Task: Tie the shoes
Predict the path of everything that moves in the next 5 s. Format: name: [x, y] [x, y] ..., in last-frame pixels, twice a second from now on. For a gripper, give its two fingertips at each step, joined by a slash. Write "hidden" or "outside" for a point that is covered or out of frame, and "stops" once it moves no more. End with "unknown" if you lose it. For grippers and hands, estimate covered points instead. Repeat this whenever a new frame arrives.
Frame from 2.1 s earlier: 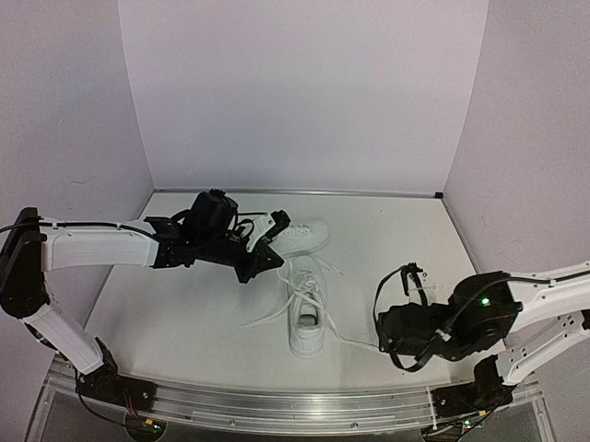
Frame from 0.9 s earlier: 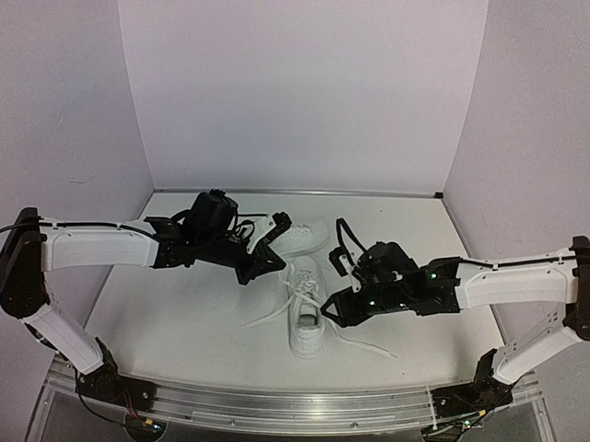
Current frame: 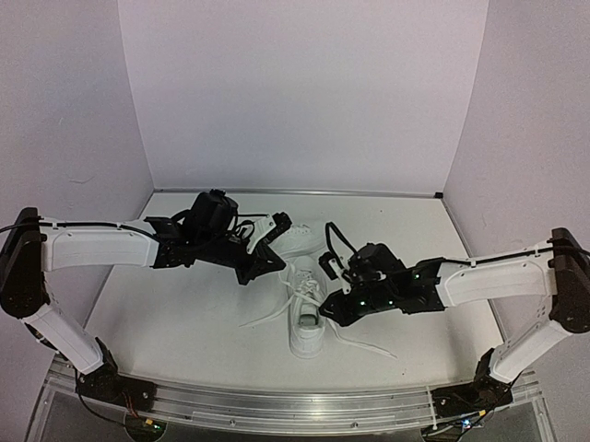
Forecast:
left gripper: [286, 263]/[283, 267] [285, 265]/[282, 269] [285, 266]/[282, 269] [284, 266]/[282, 270] [284, 266]/[282, 270] [284, 266]/[282, 270] [283, 265]/[281, 269] [275, 273]/[273, 277] [263, 289]/[260, 293] [264, 291]/[261, 295] [279, 268]/[276, 272]
right gripper: [319, 308]/[321, 313] [319, 303]/[321, 308] [316, 307]/[319, 311] [317, 306]/[319, 310] [318, 301]/[320, 305] [318, 301]/[319, 305] [318, 299]/[320, 303] [322, 299]/[324, 303] [329, 305]/[331, 309] [330, 294]/[332, 298] [336, 280]/[337, 285]

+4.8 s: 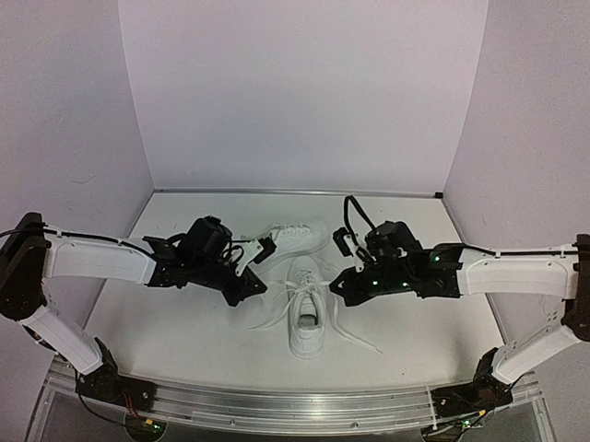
left gripper: [267, 287]/[265, 292] [291, 246]/[289, 250] [269, 288]/[267, 292] [261, 302]/[260, 306] [270, 287]/[270, 294] [279, 272]/[281, 282] [277, 272]/[279, 284] stops
right gripper: [329, 285]/[331, 290] [343, 274]/[345, 279] [347, 301]/[348, 306] [335, 309]/[337, 313] [328, 302]/[331, 307] [322, 296]/[324, 301] [311, 283]/[314, 289] [302, 278]/[305, 283] [301, 281]/[304, 286] [302, 283]/[306, 287] [304, 279]/[308, 284]

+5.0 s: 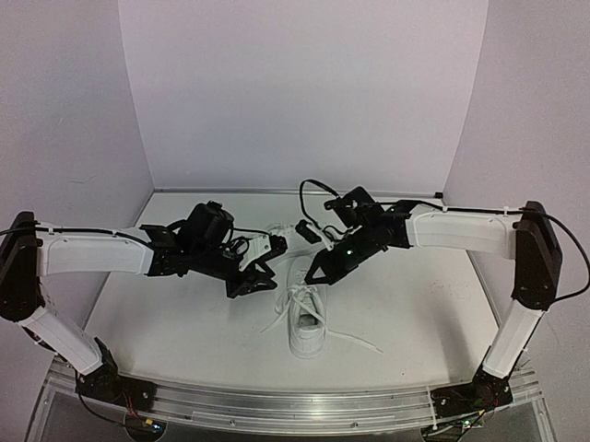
left gripper: [275, 274]/[277, 286] [276, 274]/[277, 286] [276, 274]/[277, 286] [276, 274]/[277, 286] [276, 274]/[277, 286] [281, 284]/[282, 294] [285, 293]/[288, 301] [292, 299]/[293, 307] [297, 304]/[297, 309] [300, 300]/[300, 304] [303, 295]/[303, 298]

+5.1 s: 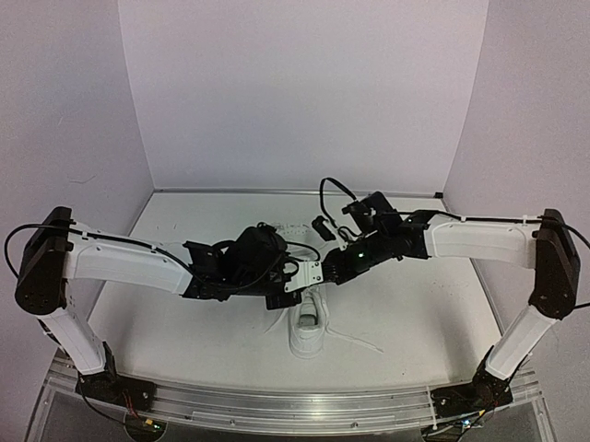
left gripper: [303, 294]/[303, 297] [307, 288]/[307, 291] [310, 285]/[310, 289] [311, 281]/[311, 285] [313, 281]/[313, 285] [316, 280]/[315, 284] [314, 280]/[313, 284] [311, 281]/[311, 285] stops

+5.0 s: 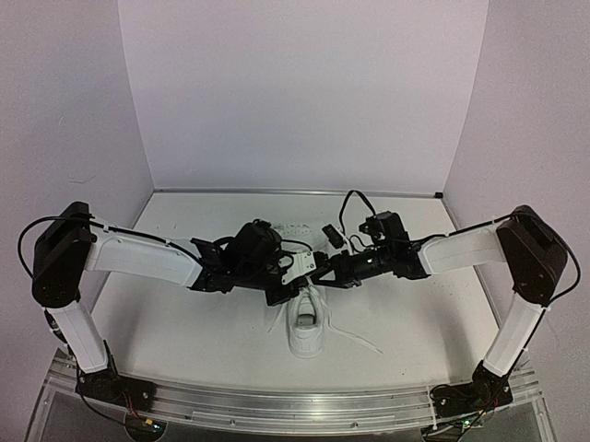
left gripper: [308, 281]/[307, 285] [308, 281]/[307, 285] [303, 283]/[303, 287] [284, 282]/[288, 291] [276, 272]/[280, 282] [284, 278]/[287, 289] [294, 272]/[296, 281] [296, 276]/[297, 280] [286, 271]/[287, 275] [277, 266]/[278, 269] [263, 269]/[263, 272]
right gripper: [311, 278]/[314, 284] [310, 279]/[313, 284] [309, 276]/[313, 282] [309, 273]/[313, 277] [311, 275]/[314, 280] [311, 278]/[314, 282] [312, 283]/[314, 287] [313, 283]/[316, 288] [318, 279]/[320, 284] [323, 276]/[325, 279] [329, 278]/[331, 283]

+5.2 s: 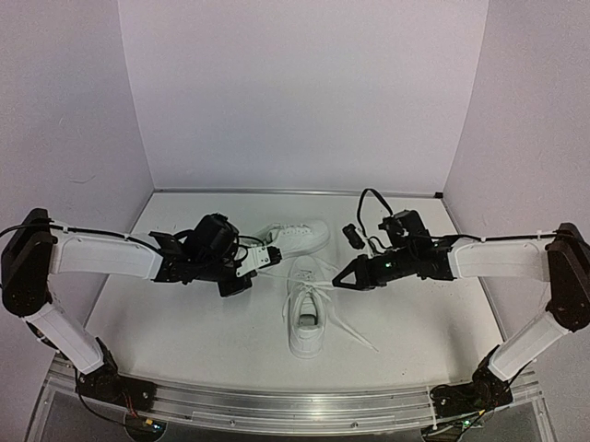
left gripper: [256, 272]/[256, 275] [252, 272]/[252, 275] [248, 273]/[248, 277] [249, 278]/[249, 282] [256, 285]/[256, 290] [258, 285]/[258, 290] stops
right gripper: [332, 281]/[334, 285] [340, 285]/[342, 289] [345, 287]/[347, 292] [340, 283]/[342, 288] [321, 278]/[325, 283] [318, 281]/[323, 286] [313, 273]/[317, 278] [312, 278]/[316, 283] [319, 277]/[322, 281] [326, 284]/[328, 288] [342, 312]/[344, 317]

